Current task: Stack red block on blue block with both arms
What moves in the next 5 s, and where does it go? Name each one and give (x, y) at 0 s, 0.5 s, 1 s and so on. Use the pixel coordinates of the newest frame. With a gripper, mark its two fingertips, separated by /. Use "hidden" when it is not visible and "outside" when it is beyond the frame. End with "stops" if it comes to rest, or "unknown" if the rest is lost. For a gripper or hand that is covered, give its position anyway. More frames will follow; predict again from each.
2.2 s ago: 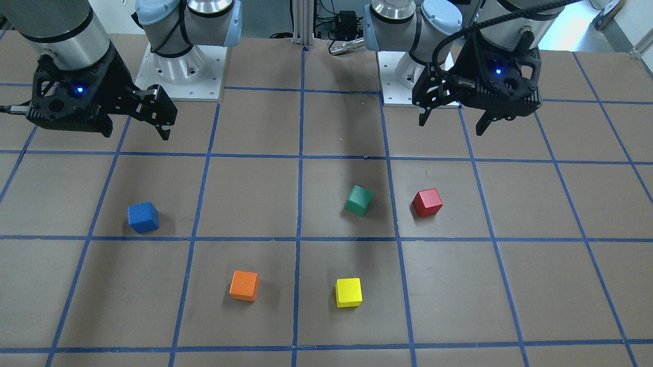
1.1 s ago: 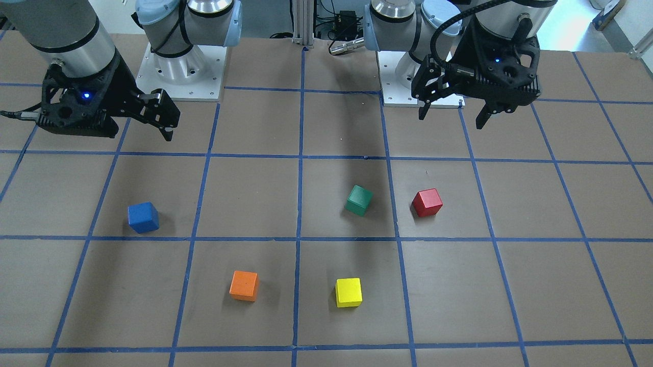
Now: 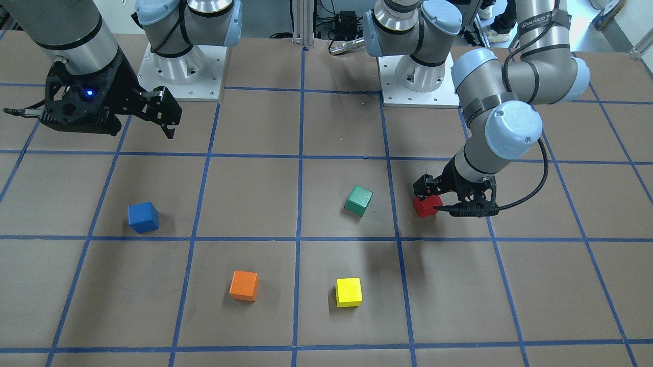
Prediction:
red block: (428, 203) (431, 206) (434, 209) (438, 212) (391, 214) (343, 217) (296, 219) stops
robot's left gripper: (458, 197)/(422, 198) (448, 202)/(415, 204) (438, 210)/(419, 210) (442, 223)/(421, 221) (379, 227)/(355, 221) (316, 223)/(294, 218) (304, 226)/(283, 222) (322, 231)/(285, 227) (386, 211)/(340, 205) (470, 145)/(417, 138) (487, 123)/(434, 117)

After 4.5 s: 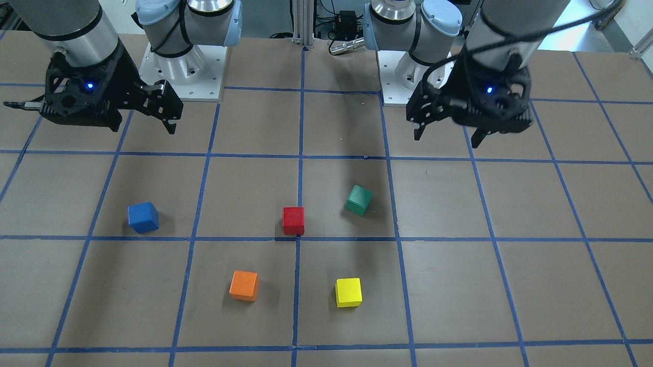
robot's left gripper: (474, 140)/(421, 133) (486, 124)/(433, 118) (479, 126)/(427, 120) stops
robot's right gripper: (172, 131)/(121, 128) (169, 131)/(117, 128) (168, 132)/(117, 129) (180, 136)/(129, 134) (228, 167)/(180, 166) (285, 187)/(241, 185) (296, 192)/(256, 190) (302, 205)/(265, 204) (309, 213)/(273, 213) (307, 216)/(274, 216) (302, 219)/(281, 219)

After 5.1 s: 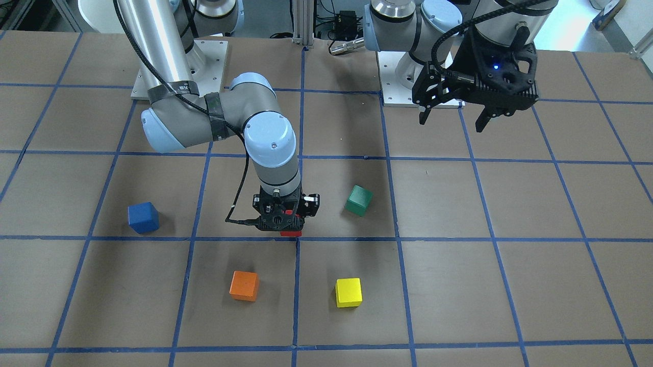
red block: (292, 222) (248, 221) (170, 220) (126, 216) (119, 213) (122, 212) (125, 211) (127, 210) stops
robot's right gripper: (301, 219)/(279, 218) (265, 216)/(241, 213) (188, 214)/(162, 213) (134, 212)/(109, 214) (133, 205)/(109, 209) (137, 209)/(113, 214) (141, 207)/(117, 211) (145, 200)/(121, 205) stops

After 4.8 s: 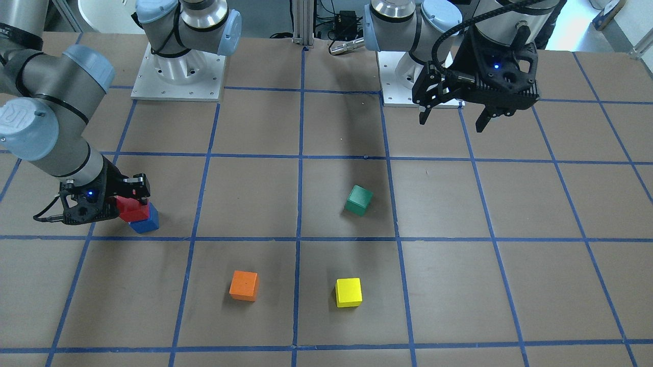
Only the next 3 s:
robot's right gripper: (146, 202)/(122, 206) (146, 202)/(122, 207) (150, 200)/(110, 207) (133, 193)/(88, 198) (142, 168)/(90, 168) (173, 157)/(122, 151) (186, 136)/(138, 128)

